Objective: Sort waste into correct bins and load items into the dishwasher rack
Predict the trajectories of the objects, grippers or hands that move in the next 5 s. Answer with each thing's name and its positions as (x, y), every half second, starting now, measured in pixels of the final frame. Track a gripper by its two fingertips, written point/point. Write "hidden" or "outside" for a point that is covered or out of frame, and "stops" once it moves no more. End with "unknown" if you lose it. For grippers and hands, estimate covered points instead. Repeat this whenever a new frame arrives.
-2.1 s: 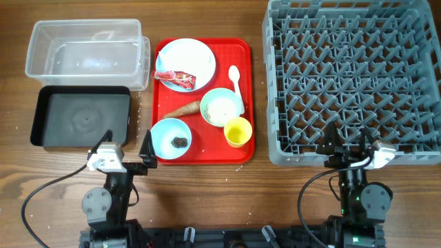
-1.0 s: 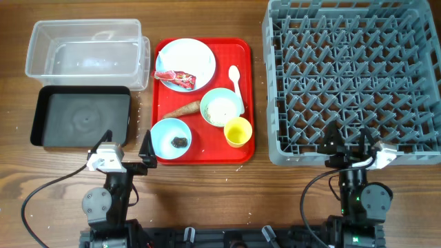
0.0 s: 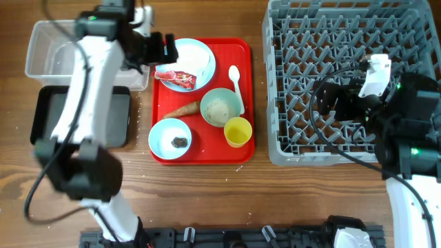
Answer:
red wrapper: (176, 79) (177, 79) (179, 79) (158, 68) (122, 49) (110, 50) (105, 61) hidden hidden (100, 65) (100, 65)
white napkin: (185, 59) (187, 60) (189, 61) (166, 53) (126, 38) (116, 41) (118, 53) hidden hidden (116, 58) (116, 58)
robot's left gripper: (146, 61)/(179, 57) (179, 72)/(203, 52) (177, 79)/(198, 59) (185, 74)/(185, 74) (129, 28)/(129, 28) (106, 27)/(106, 27) (97, 52)/(128, 41) (126, 76)/(159, 68) (150, 87)/(185, 83) (179, 113)/(208, 115) (184, 131)/(195, 132)
robot's right gripper: (315, 83)/(349, 81) (313, 89)/(346, 89) (307, 96)/(337, 99) stops

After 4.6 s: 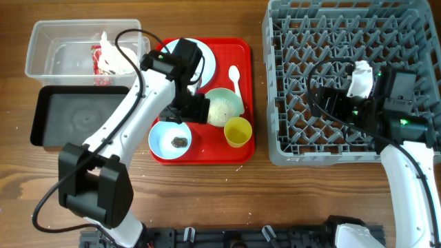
light blue bowl: (170, 138) (170, 137) (169, 134) (134, 119) (98, 106) (116, 114) (146, 125) (175, 136) (181, 138) stops
dark brown food scrap: (179, 143) (179, 141) (178, 139) (138, 126) (94, 122) (86, 129) (86, 131) stops
yellow cup: (238, 132) (238, 132) (238, 132) (237, 132) (237, 132) (237, 132) (237, 132) (237, 132) (237, 132) (238, 132) (237, 118)
robot's left gripper: (180, 119)/(205, 121) (185, 134)/(194, 135) (190, 134)/(191, 134) (184, 116)/(184, 116) (93, 94)/(93, 94) (79, 82)/(79, 82) (185, 128)/(185, 128) (192, 132)/(207, 131) (214, 94)/(236, 98) (211, 116)/(230, 119) (229, 129)/(229, 129)

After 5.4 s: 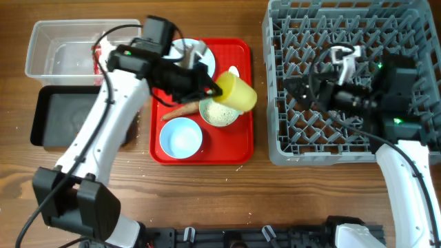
pale green bowl: (220, 107) (220, 107) (220, 107) (220, 107) (220, 107) (220, 107) (220, 107) (221, 107) (206, 97) (147, 92) (89, 103)
white rice: (220, 112) (220, 112) (220, 112) (220, 112) (220, 112) (220, 112) (220, 112) (220, 111) (205, 102) (145, 102) (93, 124)
yellow cup: (235, 92) (231, 73) (231, 70) (280, 65) (303, 115) (293, 140) stops
robot's left gripper: (223, 93)/(223, 93) (219, 72)/(219, 72) (221, 73)/(221, 73) (180, 77)/(187, 74) (159, 79)/(168, 76) (161, 83)/(177, 78) (232, 115)/(250, 126) (240, 113)/(246, 118) (240, 116)/(240, 116) (143, 83)/(143, 83) (86, 92)/(86, 92)
robot's right gripper: (283, 82)/(301, 77) (240, 88)/(240, 66) (239, 81)/(239, 68) (282, 65)/(289, 67) (302, 117)/(323, 122) (287, 121)/(316, 130) (316, 82)/(348, 91) stops

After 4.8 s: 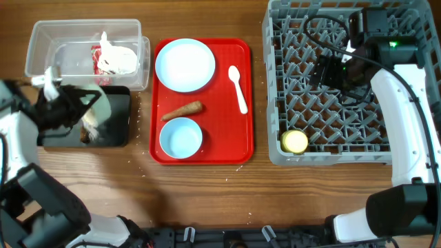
pale green bowl: (95, 105) (81, 101) (140, 94) (191, 92) (210, 104) (225, 113) (225, 113) (225, 113) (225, 113) (229, 105) (259, 49)
white rice: (90, 121) (97, 127) stops
carrot: (183, 111) (183, 111) (183, 111) (183, 111) (183, 111) (181, 109) (173, 100) (139, 104) (98, 119) (101, 121) (101, 121)
robot's left gripper: (101, 93)/(101, 93) (72, 91)/(72, 91) (81, 82)/(81, 82) (219, 99)/(219, 99) (226, 105)/(246, 116) (180, 91)/(198, 103) (188, 113)/(189, 114) (114, 93)/(116, 91) (97, 126)/(98, 116) (94, 89)/(121, 71) (96, 88)/(125, 72)
robot's right gripper: (314, 80)/(350, 91) (314, 81)/(350, 91) (314, 81)/(350, 91) (314, 79)/(350, 88) (314, 78)/(350, 88) (313, 76)/(350, 86) (313, 76)/(350, 85) (291, 70)/(325, 78) (243, 78)/(276, 78) (230, 111)/(249, 107) (247, 97)/(248, 96)

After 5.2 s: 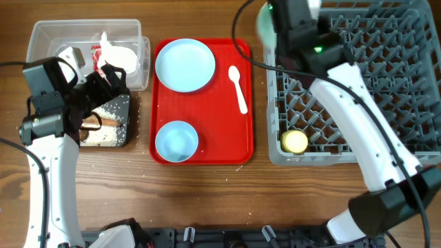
light blue bowl: (176, 141) (176, 141) (176, 141) (176, 141) (182, 136) (220, 101) (258, 66) (323, 53) (303, 71) (290, 89) (289, 92)
pale green bowl: (271, 26) hidden (301, 14) (288, 36) (286, 41) stops
robot's right gripper: (310, 21)/(310, 21) (321, 7)/(321, 7) (308, 23)/(312, 22) (258, 42)/(285, 26) (193, 123)/(209, 120) (196, 138)/(198, 138) (295, 70)/(295, 70) (323, 55)/(323, 55) (301, 73)/(306, 69) (249, 75)/(277, 58) (196, 75)/(211, 76)

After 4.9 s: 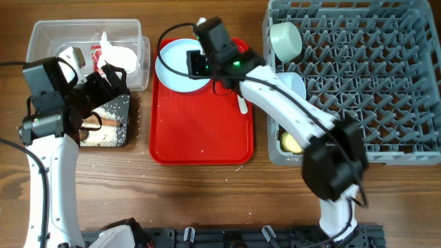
light blue plate: (185, 65) (185, 65) (192, 76) (238, 56) (284, 37) (331, 17) (328, 31) stops
white plastic spoon: (238, 88) (238, 88) (238, 88) (238, 88) (238, 88) (238, 88) (238, 88) (238, 88) (239, 84) (245, 57) (343, 94)
robot's right gripper: (189, 64)/(206, 62) (206, 81)/(213, 83) (223, 75)/(223, 75) (384, 9)/(385, 9) (360, 14)/(360, 13) (312, 43)/(348, 33) (225, 67)/(245, 61) (232, 88)/(244, 84) (238, 86)/(240, 85) (243, 51)/(245, 50) (359, 86)/(360, 89)

